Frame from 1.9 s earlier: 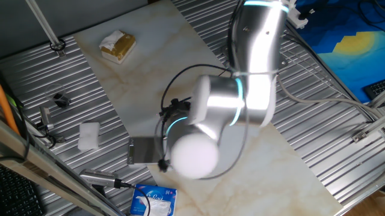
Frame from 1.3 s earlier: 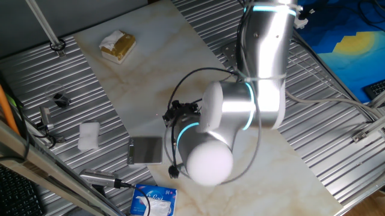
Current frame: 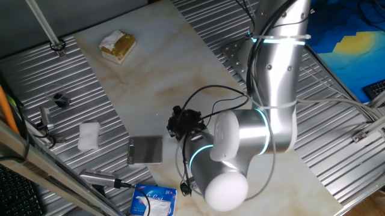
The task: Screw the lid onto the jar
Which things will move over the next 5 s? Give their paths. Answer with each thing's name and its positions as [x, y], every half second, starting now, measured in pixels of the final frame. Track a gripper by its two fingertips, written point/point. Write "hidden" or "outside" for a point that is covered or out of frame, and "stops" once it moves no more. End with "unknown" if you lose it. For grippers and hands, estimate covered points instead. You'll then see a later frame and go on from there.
black lid with knob: [180, 118] [180, 119] [181, 119] [182, 120] [183, 121] [183, 122] stops

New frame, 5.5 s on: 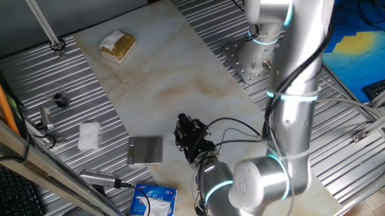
gripper: [186, 119]/[181, 121] [193, 119]/[176, 127] [197, 112]/[176, 122] [192, 104]/[176, 109] [193, 102]/[173, 105] [192, 102]/[170, 105] [192, 104]/[169, 106] [195, 103]/[168, 103] [190, 107]/[169, 104] [190, 109]/[169, 105] [189, 112]/[172, 107]

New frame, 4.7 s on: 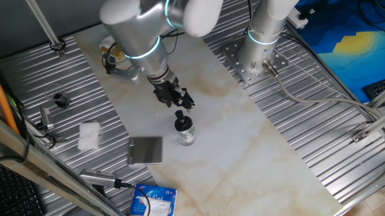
gripper: [191, 110]/[170, 105] [190, 112]/[173, 107] [190, 116]/[174, 110] [188, 116]/[177, 111] [188, 117]/[177, 112] [186, 116]/[180, 113] [185, 116]/[181, 114] [186, 116]/[182, 113] [189, 116]/[184, 113] [191, 118]/[187, 114] [192, 121]/[188, 117]

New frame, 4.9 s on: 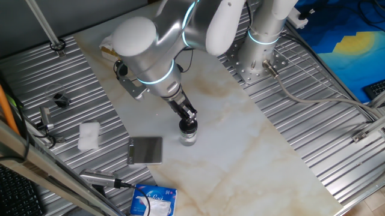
gripper: [192, 120]/[187, 116] [192, 123]/[188, 118] [192, 123]/[188, 119] [192, 124]/[188, 119] [192, 124]/[188, 119] [192, 124]/[188, 119] [192, 125]/[188, 120] [193, 124]/[188, 120] [193, 125]/[188, 120] [196, 127]/[187, 119] [198, 127]/[186, 116]

